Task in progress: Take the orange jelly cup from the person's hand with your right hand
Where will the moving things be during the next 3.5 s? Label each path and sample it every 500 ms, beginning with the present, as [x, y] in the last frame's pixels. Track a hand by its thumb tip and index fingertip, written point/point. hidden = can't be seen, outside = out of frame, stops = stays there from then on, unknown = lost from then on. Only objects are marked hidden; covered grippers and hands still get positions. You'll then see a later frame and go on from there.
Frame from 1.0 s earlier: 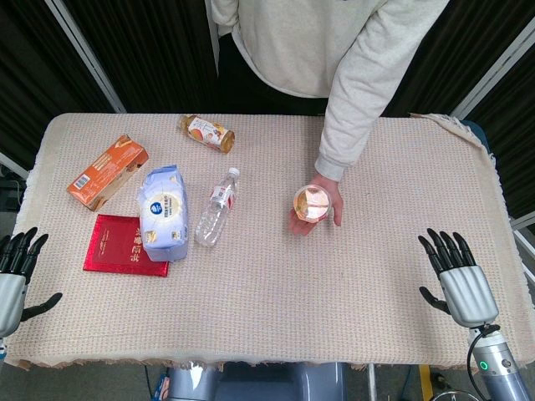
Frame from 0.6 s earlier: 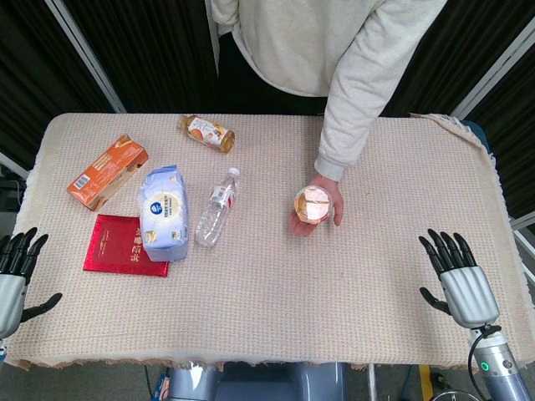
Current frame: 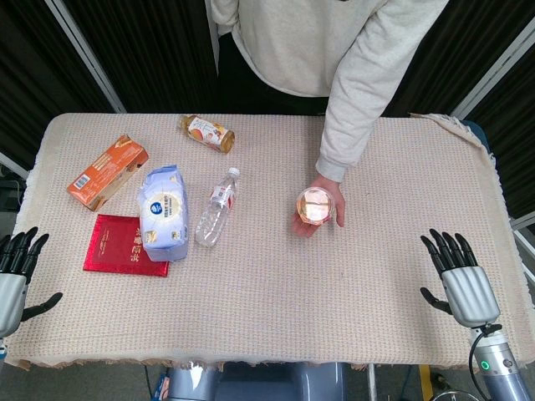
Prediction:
orange jelly cup: [315, 206] [315, 207] [316, 207] [316, 208] [318, 214] [318, 215] [365, 260] [372, 286]
right robot hand: [421, 289]/[421, 236] [390, 269]/[389, 215] [335, 237]/[333, 185] [311, 235]/[308, 189] [307, 232]/[304, 197] [307, 233]/[304, 195] [354, 276]/[352, 238] [363, 303]/[358, 268]

